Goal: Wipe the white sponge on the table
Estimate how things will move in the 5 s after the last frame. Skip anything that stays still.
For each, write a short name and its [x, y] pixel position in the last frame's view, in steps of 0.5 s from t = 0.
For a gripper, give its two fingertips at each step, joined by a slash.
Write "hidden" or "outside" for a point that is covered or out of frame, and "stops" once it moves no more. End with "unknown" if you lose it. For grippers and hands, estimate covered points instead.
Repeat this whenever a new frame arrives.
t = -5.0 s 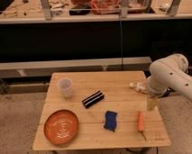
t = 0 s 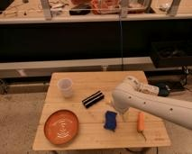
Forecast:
robot's right gripper: [124, 121]/[107, 106] [122, 121]/[104, 109] [120, 121]/[102, 111] [120, 119]/[100, 111] [120, 119]/[100, 112] [120, 118]/[100, 113] [119, 118]/[100, 113] stops

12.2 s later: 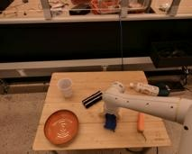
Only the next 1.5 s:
robot's right gripper: [119, 118]/[100, 116] [119, 122]/[101, 120] [117, 125]/[101, 123] [118, 125]/[101, 123]

